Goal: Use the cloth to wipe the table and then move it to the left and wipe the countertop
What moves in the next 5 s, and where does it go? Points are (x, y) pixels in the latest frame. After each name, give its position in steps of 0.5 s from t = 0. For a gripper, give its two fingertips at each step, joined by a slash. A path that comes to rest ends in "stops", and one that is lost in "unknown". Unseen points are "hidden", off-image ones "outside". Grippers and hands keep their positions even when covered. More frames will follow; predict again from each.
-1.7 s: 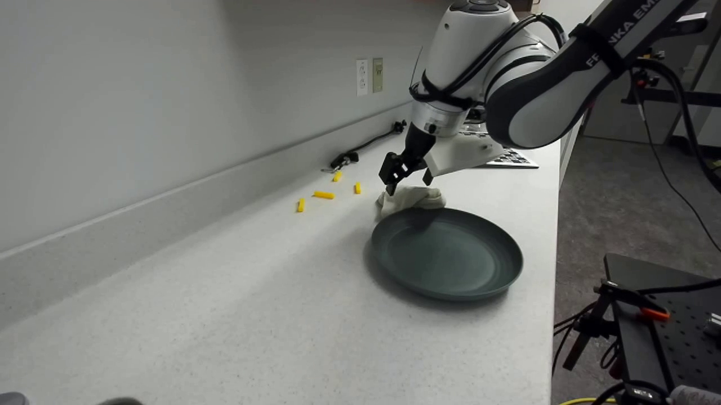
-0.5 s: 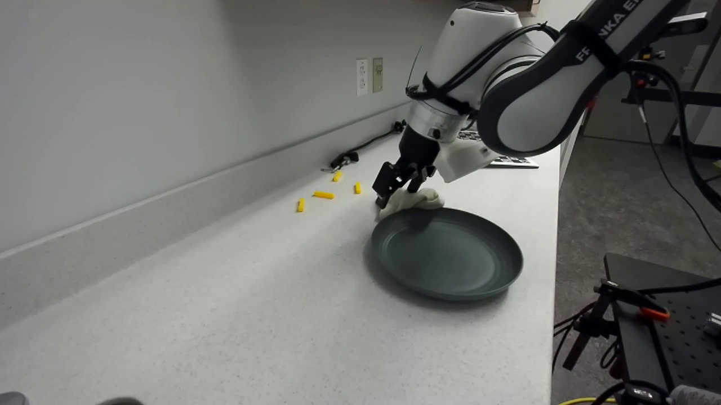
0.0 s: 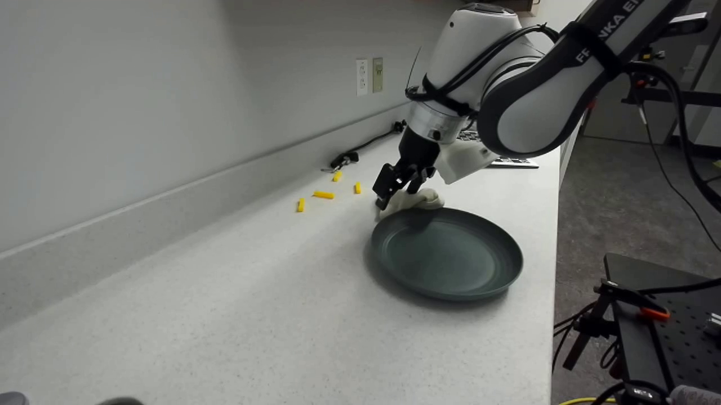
dark green plate: (447, 254) (447, 254) (447, 254) (447, 254) (447, 254) (447, 254) (447, 254) (439, 274) (420, 321) (393, 383) (390, 392)
gripper: (409, 194)/(381, 208) (410, 195)/(382, 209) (410, 186)/(382, 200) (425, 180)/(399, 194) (432, 205)/(414, 218) (423, 239)/(420, 242) (419, 270)/(419, 270) (405, 305)/(405, 305) (389, 378)/(389, 379) outside outside

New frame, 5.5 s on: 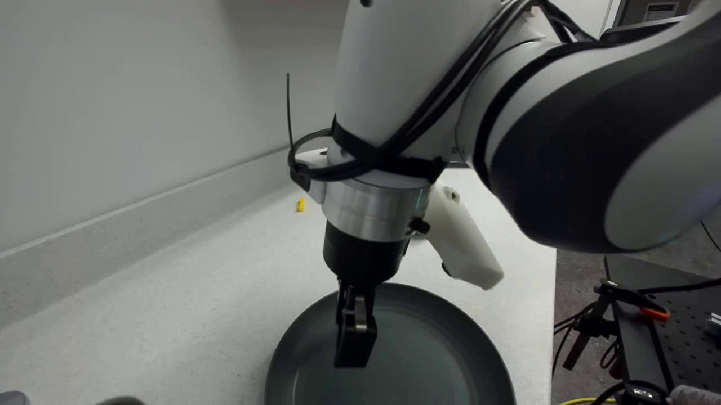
white cloth: (406, 211) (406, 211) (406, 211) (406, 212) (406, 214) (400, 218) (386, 223) (368, 242) (355, 261) (374, 239) (392, 217)
gripper: (343, 312)/(343, 364) (367, 213)/(357, 250) (400, 186)/(383, 209) (408, 186)/(386, 204) (414, 201)/(391, 218) (414, 210)/(392, 223) (397, 216)/(389, 222) (365, 250)/(362, 253) (355, 266)/(352, 271) (386, 221)/(383, 224) (410, 202)/(407, 204)

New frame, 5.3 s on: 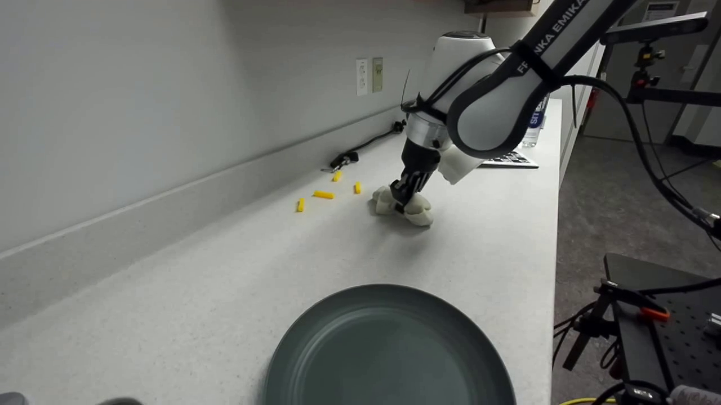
white cloth: (402, 206) (403, 239) (429, 229) (451, 218) (453, 224) (439, 225) (416, 202) (407, 204) (399, 227) (394, 237) (394, 237)
gripper: (403, 210)/(400, 212) (403, 242)/(401, 246) (428, 243)/(425, 246) (457, 217)/(453, 219) (458, 220)/(455, 222) (440, 259)/(439, 263) (415, 209)/(413, 212) (406, 199)/(403, 203) (409, 206)/(397, 222) (410, 199)/(395, 221) (418, 175)/(406, 199)

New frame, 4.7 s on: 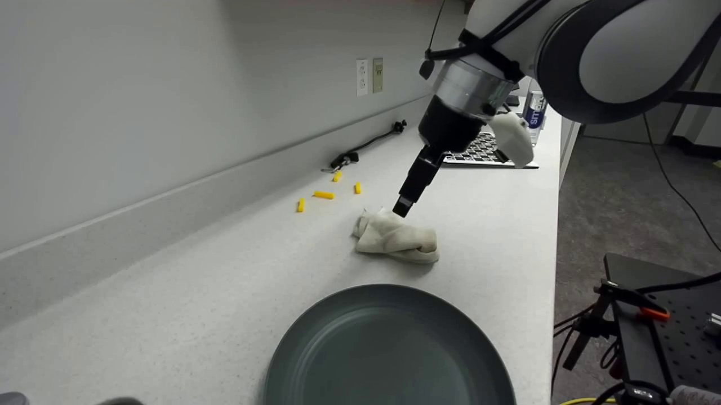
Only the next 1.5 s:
gripper: (413, 190)/(399, 213) (426, 164)/(414, 187) (449, 160)/(436, 181) (451, 160)/(438, 181)

